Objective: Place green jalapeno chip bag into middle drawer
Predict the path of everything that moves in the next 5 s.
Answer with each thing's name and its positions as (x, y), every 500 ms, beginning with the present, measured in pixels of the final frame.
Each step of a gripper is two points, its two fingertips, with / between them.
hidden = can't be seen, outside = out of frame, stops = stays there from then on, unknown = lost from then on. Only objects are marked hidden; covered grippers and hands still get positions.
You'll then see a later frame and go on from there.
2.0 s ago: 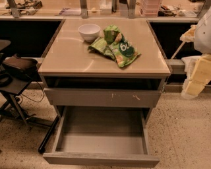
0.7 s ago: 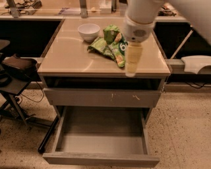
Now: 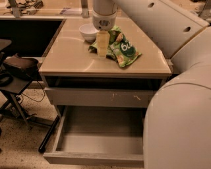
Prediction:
green Kettle jalapeno chip bag: (105, 49) (105, 49) (105, 49) (105, 49) (105, 49) (105, 49) (105, 49) (107, 50) (100, 43) (94, 34) (98, 31)
light green rice chip bag: (121, 47) (121, 47) (121, 47) (121, 47) (121, 47) (121, 47) (121, 47) (122, 49) (120, 53) (118, 56) (118, 56)
robot gripper: (102, 58)/(104, 37) (101, 55)/(103, 35) (100, 54)/(101, 36) (100, 55)/(101, 37) (99, 57)/(99, 40) (97, 59)/(98, 43) (96, 58)/(98, 44) (97, 53)/(98, 47) (90, 39)/(91, 37) (85, 24)/(87, 23) (89, 17)/(91, 15)

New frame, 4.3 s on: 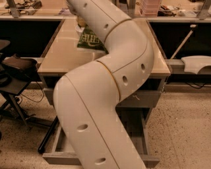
green Kettle jalapeno chip bag: (92, 36) (97, 32) (101, 28) (107, 26) (115, 28) (135, 30) (175, 31) (186, 36) (192, 41) (192, 44) (198, 55)
robot gripper: (83, 27)/(85, 25) (88, 19)/(90, 18) (92, 12)/(95, 10) (99, 8)/(101, 5) (110, 9)/(112, 6) (133, 10)/(135, 7) (180, 9)/(183, 6) (195, 13)/(198, 10) (203, 16)/(205, 13) (203, 18)/(206, 15) outside

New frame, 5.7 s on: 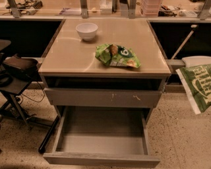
green Kettle jalapeno chip bag: (203, 86) (202, 91) (192, 105) (178, 118) (169, 124) (162, 135) (165, 137) (158, 129) (151, 121) (144, 121) (138, 120)
robot gripper: outside outside (203, 86)/(208, 88) (186, 99)/(191, 101) (178, 106)/(182, 109) (166, 114)/(169, 116) (159, 116)/(162, 117) (155, 111)/(157, 110) (150, 106)/(152, 102) (145, 107)/(147, 103) (139, 108)/(141, 104)

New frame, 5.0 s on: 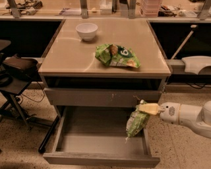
green Kettle jalapeno chip bag: (138, 120) (137, 126) (133, 138) (130, 136) (126, 134) (122, 134) (118, 133) (114, 131) (111, 131) (108, 130) (108, 130)
robot gripper: (139, 108)/(141, 104) (139, 113)/(141, 110) (136, 126)/(139, 124) (133, 125)/(136, 123) (129, 124)/(132, 121) (125, 124)/(128, 121) (121, 123)/(124, 120) (118, 122)/(121, 119) (114, 122)/(118, 120) (111, 123)/(114, 120) (110, 123)/(114, 120)

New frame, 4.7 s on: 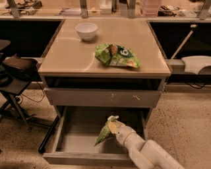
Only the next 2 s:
green Kettle jalapeno chip bag: (107, 130) (108, 130) (107, 130) (104, 130) (101, 130)
robot gripper: (109, 123)/(113, 120) (110, 123)/(114, 120) (108, 123)/(118, 120) (104, 124)/(122, 121) (101, 124)/(126, 121)

